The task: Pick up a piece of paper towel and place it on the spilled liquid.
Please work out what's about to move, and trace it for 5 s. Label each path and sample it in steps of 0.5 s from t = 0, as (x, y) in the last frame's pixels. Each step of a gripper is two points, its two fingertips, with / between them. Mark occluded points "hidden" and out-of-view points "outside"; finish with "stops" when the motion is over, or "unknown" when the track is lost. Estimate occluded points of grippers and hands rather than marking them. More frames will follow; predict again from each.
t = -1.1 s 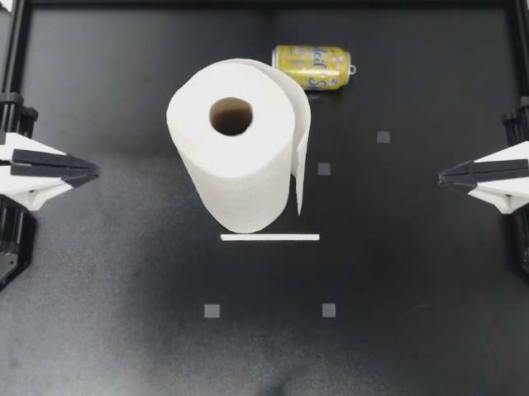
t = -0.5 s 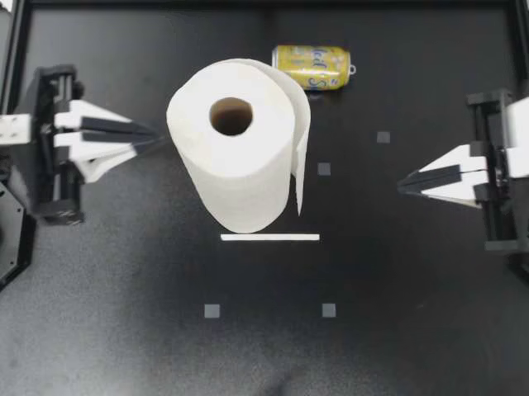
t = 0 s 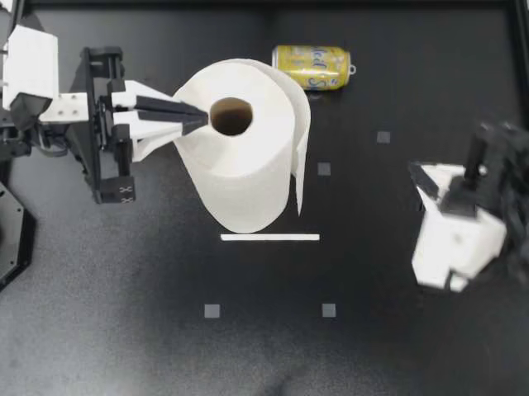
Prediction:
white paper towel sheet: (291, 120) (291, 120) (290, 119) (288, 120) (285, 118) (285, 101) (282, 102) (289, 109) (301, 124) (325, 139) (369, 140)
robot's left gripper: (194, 113)/(195, 119) (201, 110)/(202, 117) (209, 111)/(210, 117) (200, 113)/(201, 119) (191, 116)/(192, 122) (192, 116)/(193, 122) (191, 115)/(192, 121) (193, 115)/(194, 121) stops
robot's right gripper: (419, 172)/(420, 168) (363, 216)/(366, 213) (309, 231)/(354, 193) (279, 221)/(334, 183) (293, 187)/(351, 157) (288, 157)/(348, 130) (283, 137)/(343, 106) (291, 136)/(322, 112) (316, 131)/(316, 131) (354, 142)/(354, 142) (423, 146)/(423, 146)

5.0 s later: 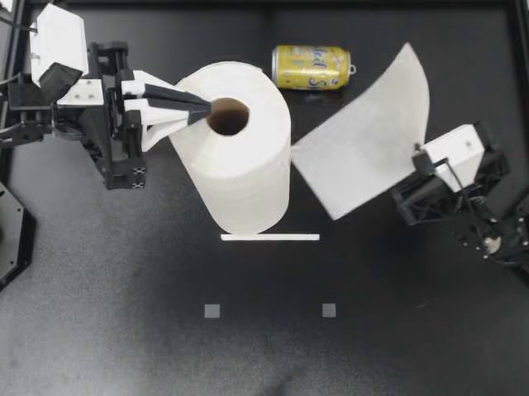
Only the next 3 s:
white paper towel sheet: (369, 140) (372, 137) (385, 123) (393, 116) (395, 102) (392, 93) (388, 84)
robot's left gripper: (194, 118)/(195, 122) (186, 111)/(187, 116) (184, 96)/(185, 101) (185, 99)/(186, 104) (184, 100)/(185, 105) (178, 97)/(179, 102) (178, 98)/(179, 103)
robot's right gripper: (423, 146)/(423, 146) (421, 133)/(421, 133) (436, 114)/(436, 114) (435, 96)/(435, 96) (412, 67)/(412, 67) (413, 55)/(413, 54) (397, 67)/(430, 40)

